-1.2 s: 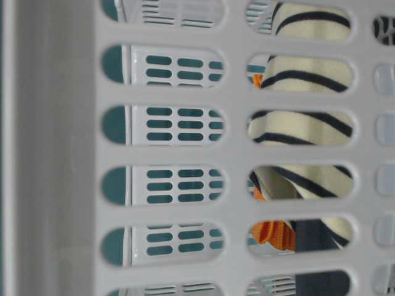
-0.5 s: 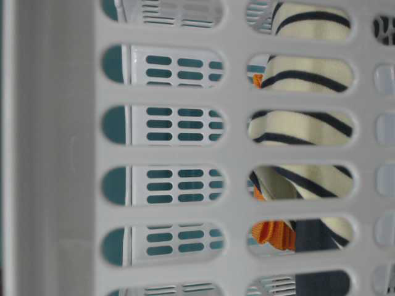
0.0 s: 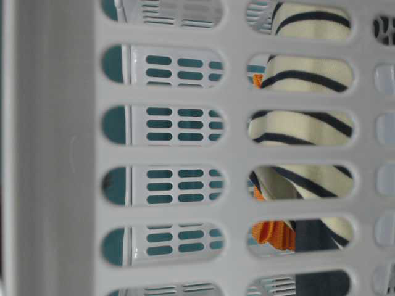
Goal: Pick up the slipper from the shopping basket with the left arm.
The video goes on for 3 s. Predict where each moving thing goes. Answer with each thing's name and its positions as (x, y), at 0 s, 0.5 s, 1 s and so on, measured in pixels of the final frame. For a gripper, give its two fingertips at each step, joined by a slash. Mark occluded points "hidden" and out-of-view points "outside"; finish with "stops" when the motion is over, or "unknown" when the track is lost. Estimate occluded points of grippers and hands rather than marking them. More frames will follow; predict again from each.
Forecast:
cream and navy striped slipper: (307, 148) (307, 148) (309, 149) (310, 149) (86, 138) (11, 116) (2, 108)
black robot gripper: (110, 175)/(111, 183) (233, 140)/(218, 161) (282, 132)/(268, 156) (307, 130)/(303, 154) (105, 131)/(102, 149) outside outside

